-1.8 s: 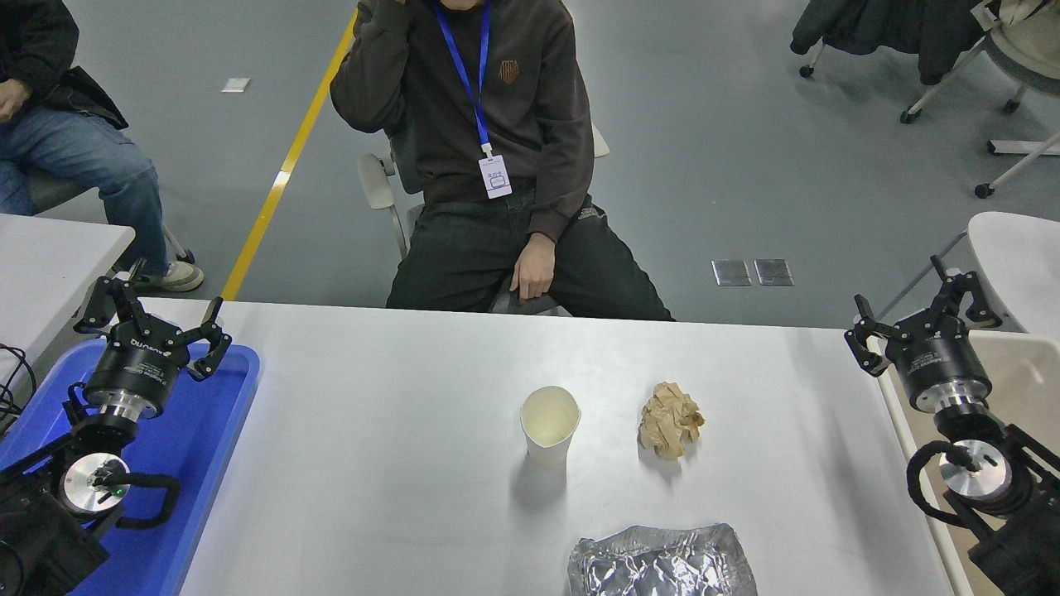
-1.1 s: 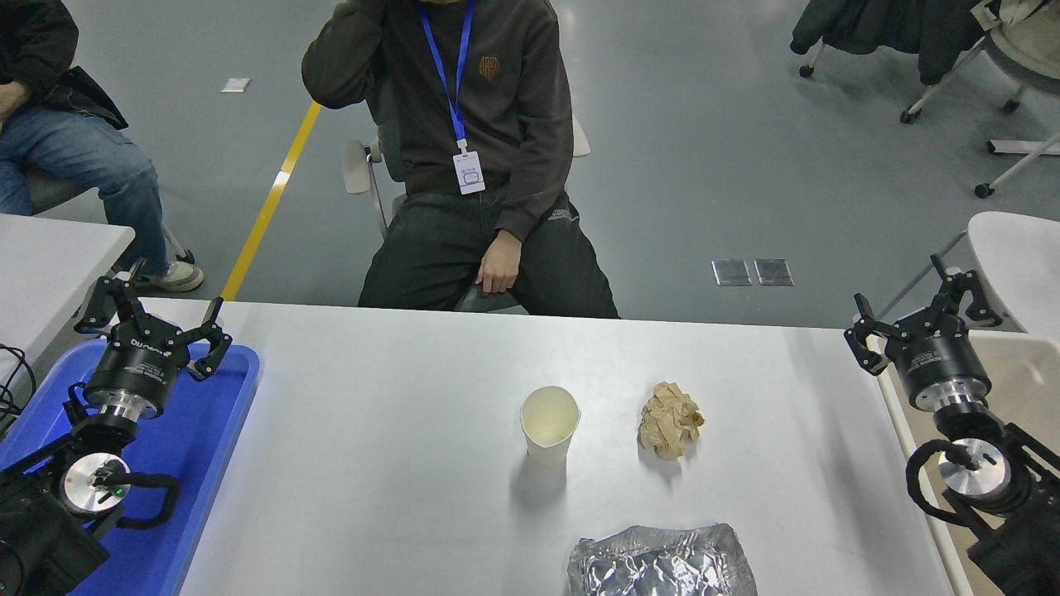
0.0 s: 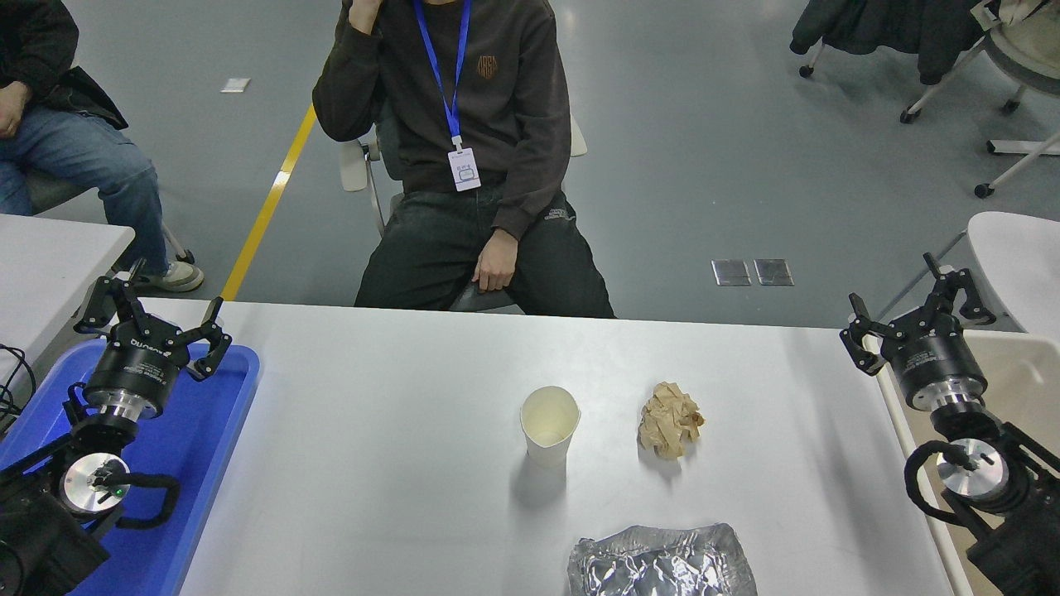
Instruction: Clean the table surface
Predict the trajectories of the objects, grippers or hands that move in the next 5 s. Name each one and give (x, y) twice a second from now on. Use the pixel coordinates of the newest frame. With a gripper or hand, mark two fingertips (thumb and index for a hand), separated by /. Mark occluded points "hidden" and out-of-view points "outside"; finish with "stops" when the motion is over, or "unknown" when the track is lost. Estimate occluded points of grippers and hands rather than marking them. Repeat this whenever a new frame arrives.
left hand: outside (399, 2)/(402, 22) (411, 9)/(409, 28) (426, 21)/(420, 38) (436, 24)/(431, 42) (453, 30)/(447, 50) (470, 38)/(460, 56) (464, 33)/(454, 50) (428, 15)/(426, 31) (386, 0)/(390, 11) (378, 0)/(383, 7)
right hand: (474, 280)/(482, 290) (474, 277)/(482, 287) (475, 276)/(482, 286) (476, 276)/(483, 286) (492, 277)/(496, 287) (519, 279)/(523, 289) (535, 278)/(540, 287) (533, 274)/(538, 283) (520, 268)/(525, 278) (500, 257)/(505, 267) (479, 243)/(483, 253)
robot's right gripper: (929, 255)/(859, 291) (918, 251)/(849, 289) (904, 229)/(838, 276) (797, 234)/(754, 294) (694, 261)/(682, 321) (615, 305)/(629, 353) (573, 355)/(613, 386) (560, 388)/(615, 406) (533, 410)/(593, 413) (519, 410)/(580, 412) (512, 416)/(568, 417)

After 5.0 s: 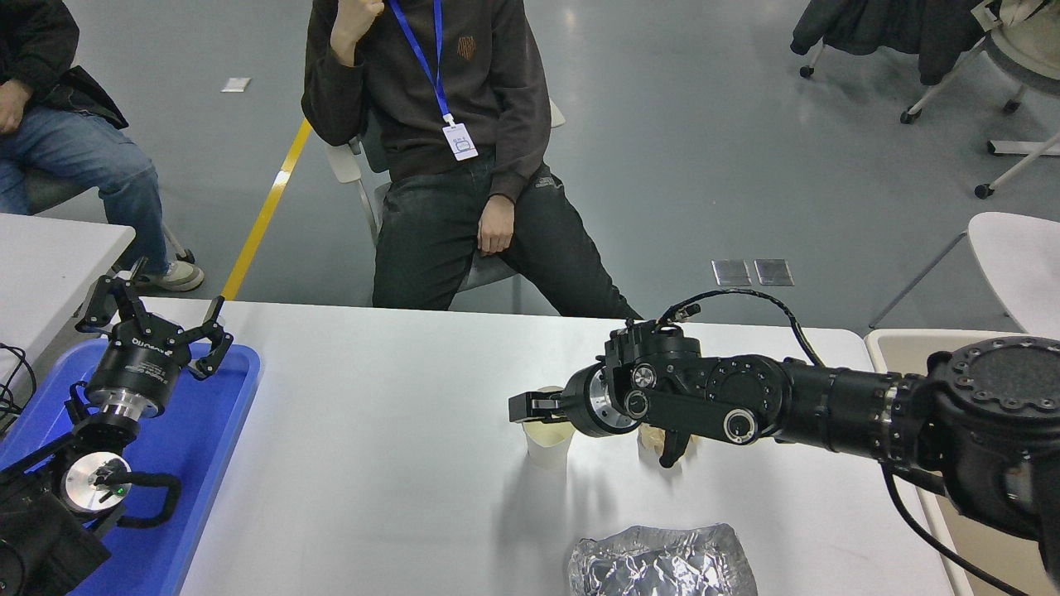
white paper cup: (548, 427) (565, 426) (566, 425) (568, 425) (569, 422) (570, 410) (604, 379) (636, 319) (715, 283) (841, 284) (963, 317)
left hand: (378, 0)/(383, 7) (383, 0)/(387, 10) (384, 0)/(389, 12) (385, 0)/(390, 13) (386, 0)/(391, 15) (389, 0)/(392, 15) (404, 1)/(400, 16) (409, 5)/(418, 18) (427, 15)/(425, 0) (404, 8)/(398, 0) (383, 4)/(380, 0)
right hand: (479, 243)/(484, 253) (474, 240)/(479, 250) (474, 242)/(479, 252) (474, 242)/(479, 252) (474, 242)/(479, 252) (478, 244)/(483, 254) (487, 249)/(493, 259) (514, 264)/(519, 274) (527, 271)/(532, 281) (515, 267)/(520, 277) (494, 259)/(500, 269)
robot's right gripper: (512, 416)/(568, 417) (530, 411)/(592, 414) (538, 413)/(598, 418) (556, 418)/(603, 420) (578, 423)/(578, 423) (581, 410)/(581, 410) (623, 366)/(623, 366) (644, 319)/(644, 319) (745, 279)/(745, 279) (876, 290)/(876, 290) (1006, 325)/(1006, 325)

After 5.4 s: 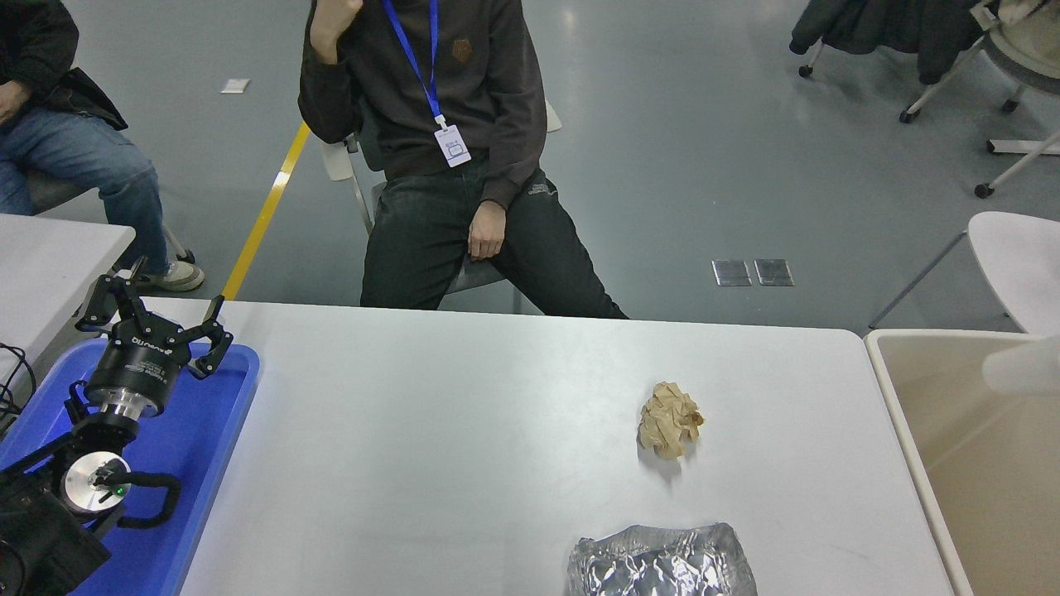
white paper cup: (1047, 364) (1058, 410) (1057, 441) (1029, 467) (1002, 487) hidden hidden hidden hidden hidden hidden
left hand: (359, 0)/(354, 0) (340, 0)/(333, 0) (342, 0)/(336, 0) (351, 0)/(345, 0) (361, 0)/(356, 0) (367, 1)/(362, 0) stops
robot's right gripper: outside outside outside outside (1056, 442)/outside outside outside outside outside (1017, 263)/(938, 304) (933, 255)/(859, 290)

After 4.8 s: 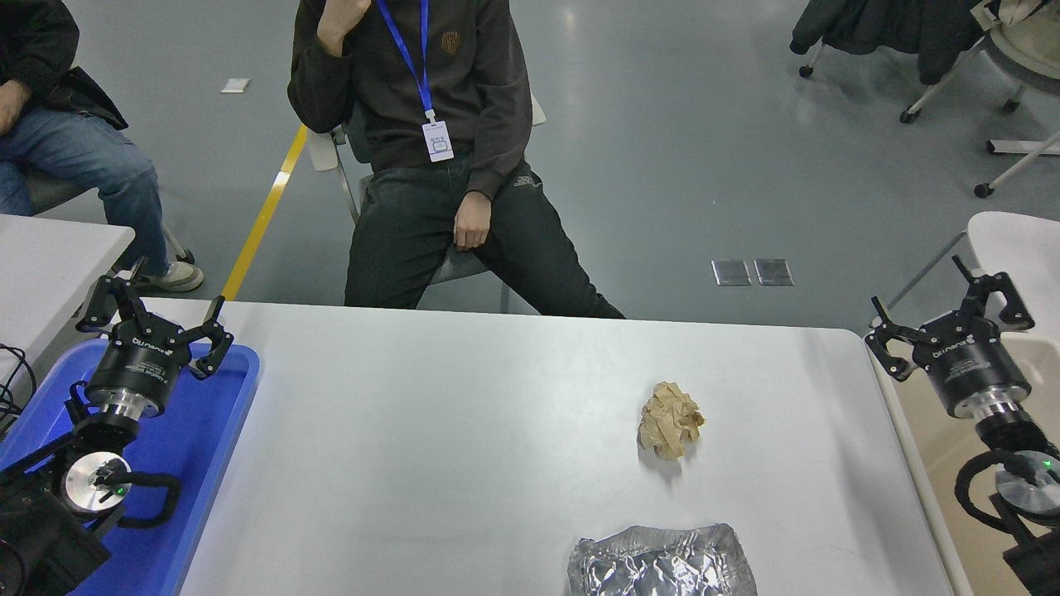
left hand: (371, 0)/(366, 0) (375, 0)/(368, 0) (381, 3)/(374, 0) (381, 3)/(374, 0) (381, 3)/(374, 0) (383, 7)/(376, 0) (386, 8)/(380, 0) (397, 7)/(398, 17) (395, 4)/(399, 17) (383, 0)/(388, 14) (384, 0)/(389, 15)
right hand: (454, 238)/(459, 248) (461, 240)/(466, 250) (470, 247)/(475, 257) stops
robot's right gripper: (955, 256)/(879, 292) (908, 254)/(838, 289) (905, 244)/(836, 280) (920, 242)/(851, 278) (957, 224)/(884, 265) (909, 199)/(851, 257) (836, 249)/(803, 312) (763, 335)/(754, 386) (727, 399)/(745, 421) (716, 490)/(748, 491) (720, 553)/(759, 538)

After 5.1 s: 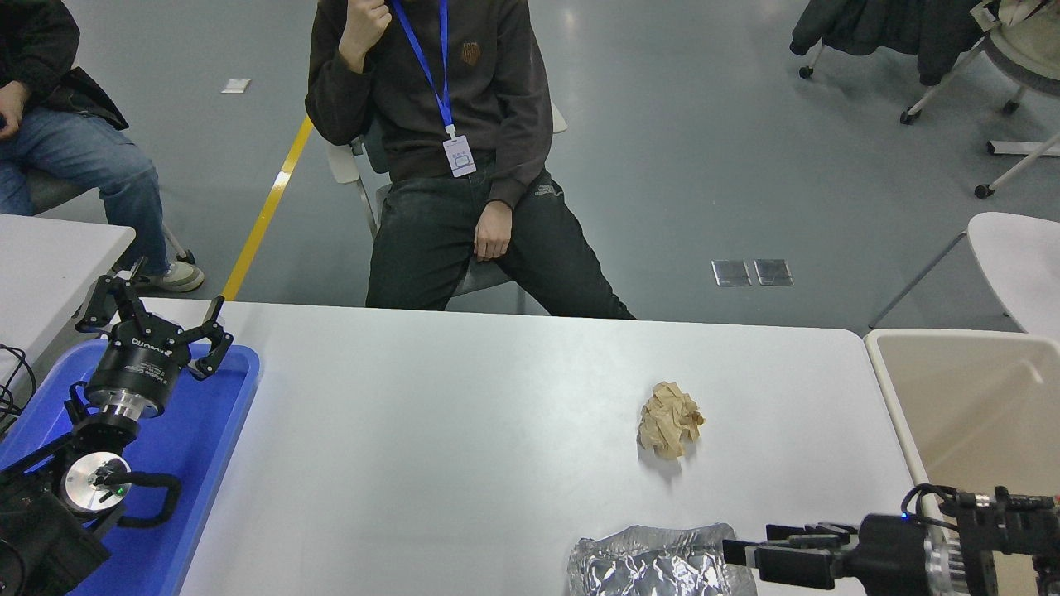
aluminium foil tray: (662, 586) (662, 586) (662, 586) (662, 586) (662, 586) (662, 586) (664, 586) (672, 579) (687, 541) (702, 498) (732, 410)
left hand: (384, 0)/(389, 15) (391, 4)/(393, 10) (399, 8)/(398, 0) (401, 8)/(402, 0) (399, 8)/(399, 0) (433, 125)/(432, 149) (461, 223)/(459, 252) (478, 194)/(485, 217) (473, 176)/(482, 193) (463, 195)/(469, 216) (454, 213)/(457, 237)
right hand: (475, 248)/(480, 258) (475, 248)/(480, 258) (475, 248)/(480, 258) (475, 248)/(480, 258) (475, 248)/(480, 258) (477, 247)/(482, 257) (483, 237)/(488, 247) (495, 211)/(504, 222) (517, 177)/(537, 193) (529, 166)/(552, 182) (527, 192)/(549, 210)
robot's right gripper: (723, 558)/(763, 543) (738, 574)/(787, 558) (720, 573)/(774, 562) (713, 561)/(771, 559) (701, 572)/(758, 571) (701, 574)/(753, 574) (725, 583)/(727, 583) (726, 582)/(726, 582) (744, 533)/(744, 533) (755, 494)/(755, 494) (788, 404)/(788, 404)

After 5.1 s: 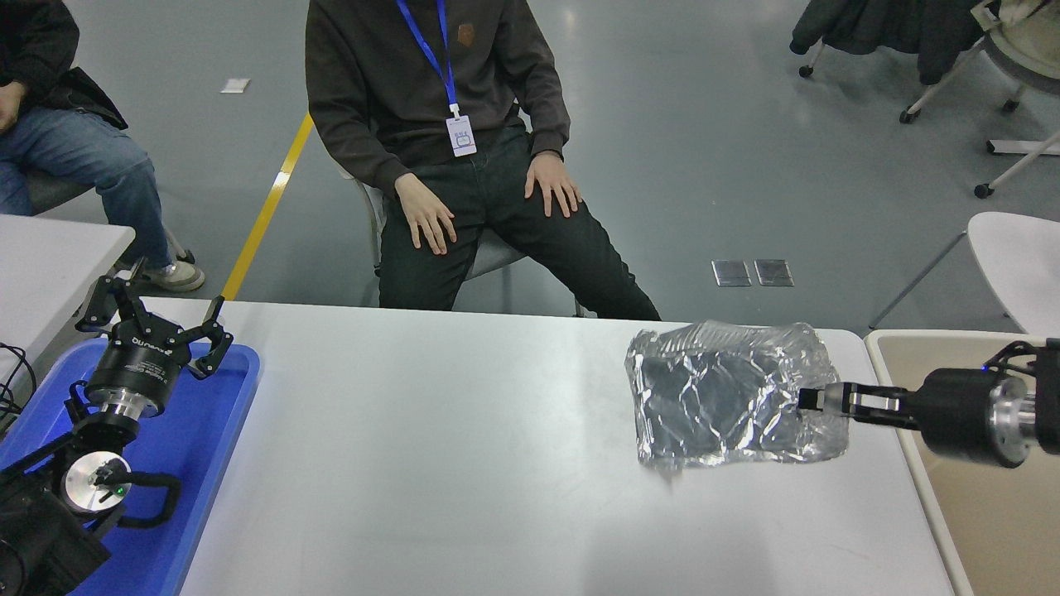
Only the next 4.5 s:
aluminium foil tray: (737, 396) (781, 361) (824, 339) (877, 314) (962, 297) (1045, 309) (1058, 357) (1058, 416) (1032, 444) (1026, 458)
left hand: (452, 215)/(455, 240) (447, 200)/(447, 221) (451, 141)/(457, 156) (434, 137)/(443, 157) (439, 64)/(456, 73) (460, 83)/(477, 96) (475, 123)/(486, 139) (471, 146)/(480, 160) (474, 155)/(476, 167) (478, 161)/(475, 172)
right hand: (527, 197)/(548, 215) (522, 229)/(541, 252) (520, 245)/(540, 265) (493, 205)/(501, 215) (465, 162)/(459, 171) (465, 204)/(469, 213) (447, 228)/(446, 248) (438, 242)/(442, 273) (445, 228)/(449, 248) (467, 198)/(467, 215)
robot's right gripper: (794, 392)/(794, 392) (840, 365)/(840, 365) (879, 351)/(879, 351) (937, 331)/(937, 331) (1016, 330)/(1016, 330) outside outside outside (1058, 516)/(1058, 516) (1050, 523)/(1052, 530)

